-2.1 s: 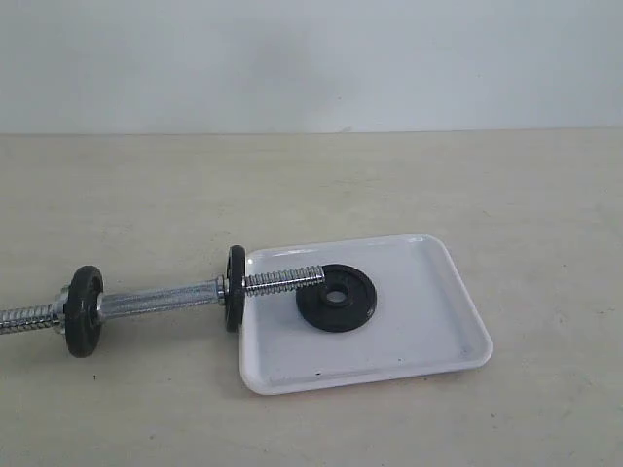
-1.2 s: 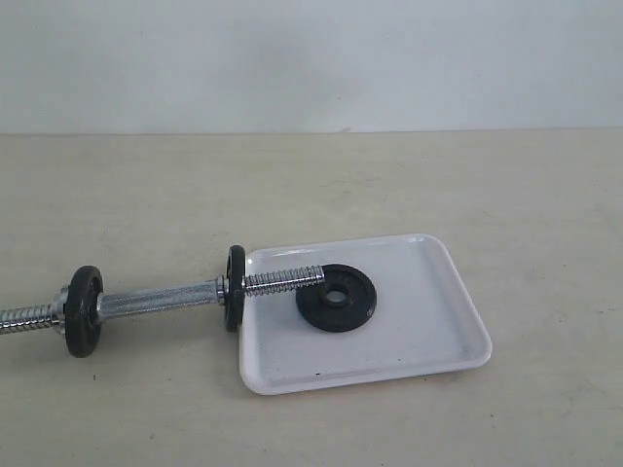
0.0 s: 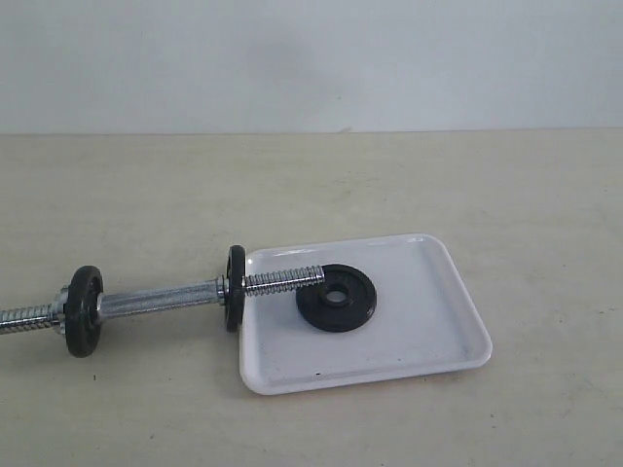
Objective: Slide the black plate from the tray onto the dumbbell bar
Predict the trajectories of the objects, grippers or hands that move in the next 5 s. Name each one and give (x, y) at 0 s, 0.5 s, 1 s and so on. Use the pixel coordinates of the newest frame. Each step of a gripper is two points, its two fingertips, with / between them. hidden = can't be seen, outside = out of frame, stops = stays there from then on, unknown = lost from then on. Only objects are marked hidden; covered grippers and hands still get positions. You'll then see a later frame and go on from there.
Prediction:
robot's right gripper: outside outside outside outside outside outside (457, 275)/(458, 275) (463, 224)/(463, 224) (468, 199)/(468, 199) (465, 207)/(465, 207) (482, 129)/(482, 128)

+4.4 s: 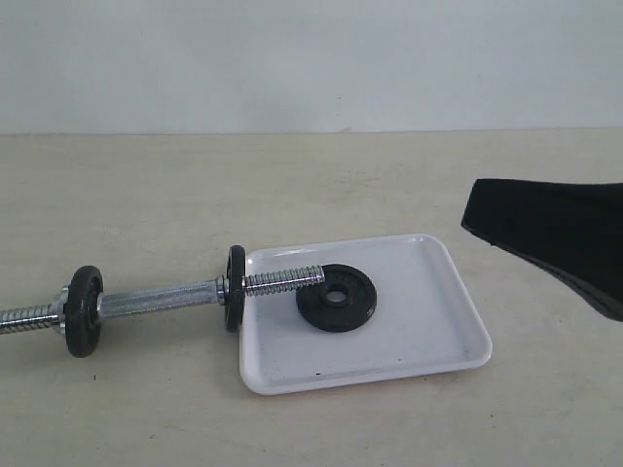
chrome dumbbell bar with plates: (158, 300) (158, 300) (158, 300) (158, 300) (158, 300) (158, 300) (158, 300) (158, 300) (158, 301) (158, 307) (158, 314)
robot's left gripper: outside outside outside outside outside outside outside (75, 227)/(78, 230) (126, 227)/(162, 277) (148, 239)/(178, 283) (133, 212)/(171, 254)
robot's right gripper: (467, 204)/(467, 204) (474, 164)/(475, 164) (475, 165)/(475, 165) (477, 184)/(477, 183) (476, 190)/(476, 190) (473, 197)/(473, 197) (473, 199)/(473, 199) (473, 208)/(473, 207) stops

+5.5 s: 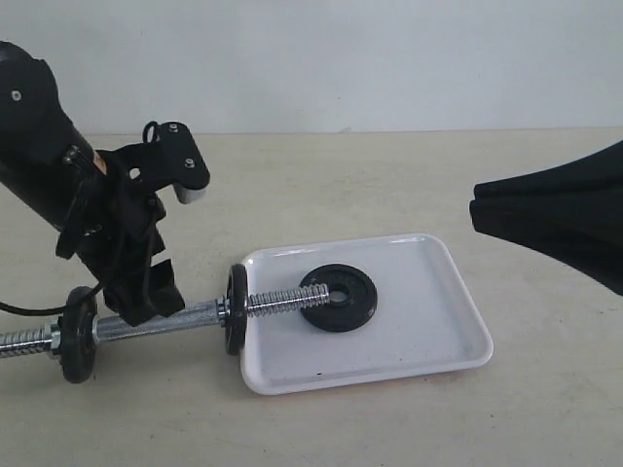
chrome dumbbell bar with plates: (158, 321) (157, 332) (157, 340) (157, 339) (158, 339) (159, 337) (154, 331) (136, 350) (139, 326) (142, 313) (146, 308)
robot's left gripper: (160, 256)/(175, 310) (174, 293)/(181, 350) (192, 307)/(202, 359) (194, 340)/(201, 375) (201, 348)/(208, 367) (202, 344)/(208, 364) (199, 313)/(207, 332) (177, 336)/(184, 357) (177, 307)/(185, 328) (178, 293)/(187, 315) (184, 289)/(194, 310)
robot's right gripper: (473, 210)/(473, 210) (473, 210)/(473, 210) (473, 210)/(473, 210) (473, 211)/(473, 210) (473, 211)/(473, 210) (474, 208)/(474, 208) (475, 207)/(475, 206) (478, 200)/(478, 200) (506, 166)/(506, 166) (547, 135)/(548, 135) (575, 140)/(575, 140)

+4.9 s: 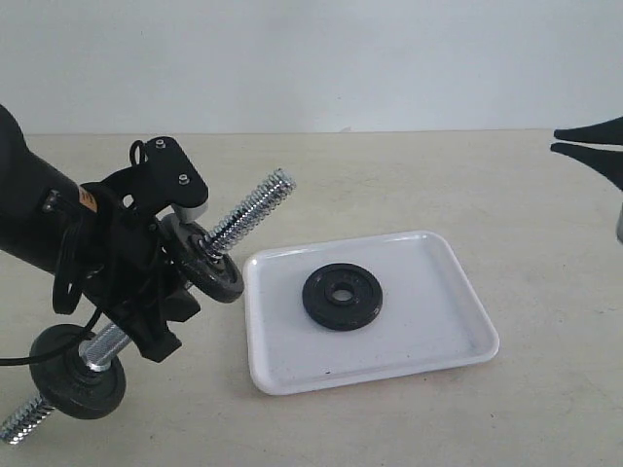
chrome dumbbell bar with plates: (146, 308) (148, 308) (151, 307) (154, 307) stops
robot's left gripper: (184, 289)/(194, 310) (185, 289)/(196, 310) (191, 286)/(202, 306) (193, 285)/(204, 305) (196, 282)/(207, 302) stops
robot's right gripper: (559, 144)/(559, 144) outside outside (615, 271)/(615, 271) (523, 282)/(523, 282) (477, 277)/(522, 271) (433, 256)/(522, 249) (344, 286)/(424, 268) (302, 299)/(375, 275) (302, 311)/(371, 273) (323, 317)/(391, 274)

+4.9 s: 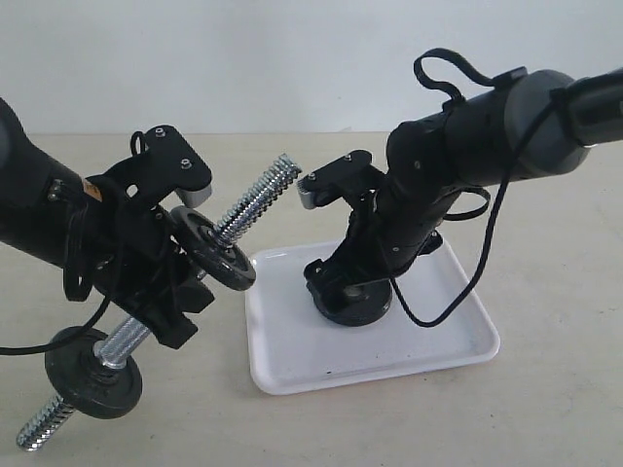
black weight plate: (352, 293) (352, 293) (352, 293) (352, 293) (353, 293) (356, 297) (366, 308) (371, 314) (373, 315) (368, 288) (382, 259)
white tray: (369, 311) (369, 311) (369, 311) (369, 311) (369, 312) (372, 316) (381, 326) (387, 332) stops
robot's right gripper: (321, 308)/(388, 265) (317, 313)/(384, 272) (314, 303)/(381, 263) (313, 314)/(379, 274) (316, 322)/(382, 282) (325, 324)/(382, 289) (340, 342)/(397, 305) (344, 345)/(401, 307) (344, 345)/(402, 308) (329, 309)/(389, 274) (341, 281)/(403, 242)

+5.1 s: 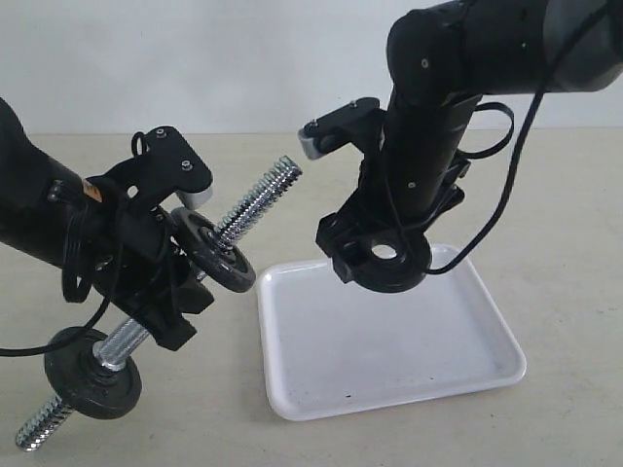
black weight plate: (386, 254) (399, 187) (362, 193) (322, 179) (317, 156) (318, 160) (312, 178) (299, 173) (286, 147) (281, 139) (277, 154)
chrome dumbbell bar with plates: (158, 305) (147, 310) (146, 310) (163, 283) (151, 306) (149, 311) (149, 311) (155, 309) (159, 299) (165, 285) (165, 283)
robot's left gripper: (196, 282)/(208, 301) (187, 289)/(196, 311) (187, 293)/(195, 315) (203, 261)/(210, 285) (189, 287)/(194, 313) (185, 297)/(188, 324) (185, 294)/(188, 322) (193, 294)/(195, 322) (194, 287)/(197, 314) (196, 263)/(204, 287) (196, 259)/(205, 283)
robot's right gripper: (344, 272)/(407, 232) (352, 203)/(423, 161) (310, 196)/(384, 164) (274, 187)/(350, 160) (265, 153)/(342, 126) (266, 155)/(342, 127) (252, 172)/(328, 148) (240, 173)/(316, 152) (229, 134)/(308, 116) (224, 126)/(306, 113) (227, 131)/(308, 117)

